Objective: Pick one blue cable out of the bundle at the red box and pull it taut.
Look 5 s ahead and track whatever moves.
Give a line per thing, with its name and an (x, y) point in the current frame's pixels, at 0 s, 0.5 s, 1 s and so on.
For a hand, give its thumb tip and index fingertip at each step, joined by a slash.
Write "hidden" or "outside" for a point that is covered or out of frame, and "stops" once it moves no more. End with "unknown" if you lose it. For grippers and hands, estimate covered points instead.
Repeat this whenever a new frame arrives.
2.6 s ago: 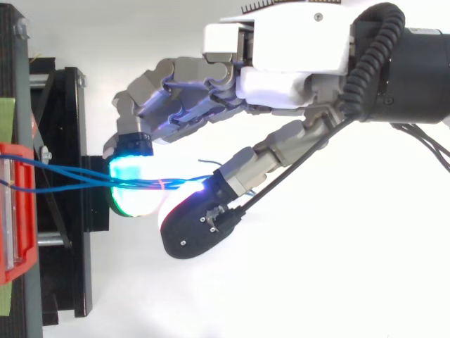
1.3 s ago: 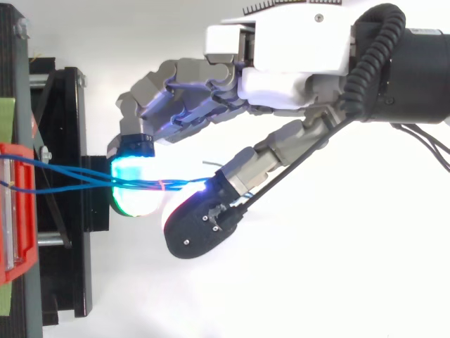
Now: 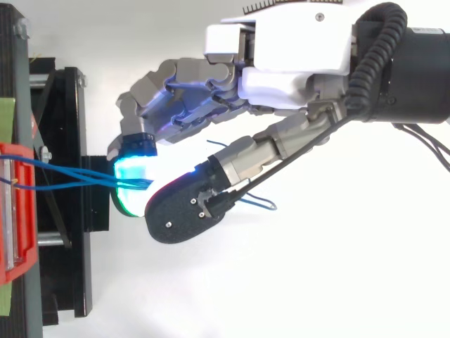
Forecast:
five-fingered robot hand: (153, 228)/(137, 213) (166, 243)/(136, 214) (177, 255)/(134, 214) (166, 244)/(132, 214) (150, 228)/(133, 215) (159, 240)/(132, 215) (158, 235)/(131, 216) (149, 228)/(133, 217) (166, 248)/(135, 218) (176, 263)/(133, 221) (152, 234)/(134, 222)

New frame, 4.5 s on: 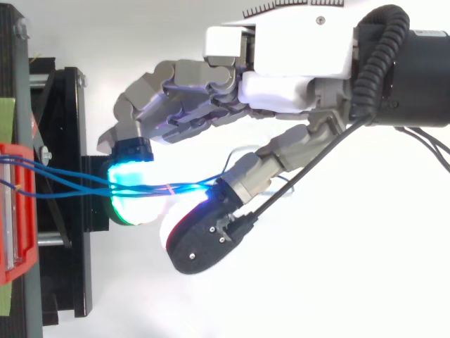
blue cable with yellow marker: (144, 189) (144, 189) (145, 189) (147, 182) (151, 170) (151, 162) (149, 160) (150, 161) stops
blue cable: (139, 187) (139, 187) (139, 186) (138, 180) (138, 165) (138, 159) (137, 160) (139, 160) stops
blue cable: (138, 194) (138, 193) (138, 192) (136, 186) (137, 172) (137, 168) (136, 170) (138, 169) (139, 169) (139, 168) (139, 174)
five-fingered robot hand: (176, 263)/(133, 221) (152, 234)/(134, 222) (157, 241)/(136, 221) (157, 225)/(141, 214) (163, 199)/(155, 193) (172, 196)/(161, 182) (179, 205)/(160, 180) (176, 202)/(155, 182) (163, 181)/(157, 184) (160, 180)/(158, 183) (172, 195)/(157, 183)

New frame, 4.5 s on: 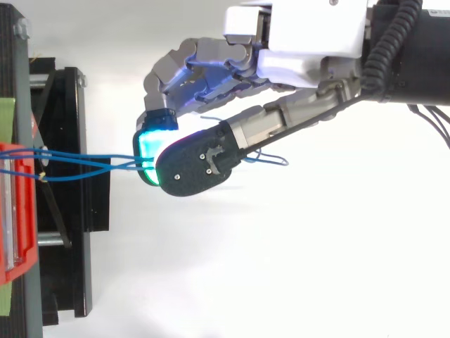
blue cable with yellow marker: (153, 162) (153, 163) (154, 164) (154, 166) (153, 168) (152, 170) (155, 169) (155, 170) (151, 162) (150, 152) (159, 153)
blue cable: (141, 159) (140, 163) (139, 166) (132, 186) (119, 216) (107, 246) (112, 236) (112, 234) (111, 230) (109, 223) (108, 221)
blue cable: (139, 168) (139, 174) (138, 180) (132, 199) (122, 227) (112, 256) (120, 246) (119, 248) (118, 243) (116, 232) (115, 228)
five-fingered robot hand: (160, 180)/(158, 183) (172, 195)/(157, 183) (184, 211)/(155, 182) (186, 216)/(154, 182) (182, 214)/(153, 183) (178, 211)/(151, 184) (167, 196)/(156, 184) (168, 200)/(157, 184) (174, 187)/(165, 171) (193, 164)/(185, 150) (217, 156)/(205, 143)

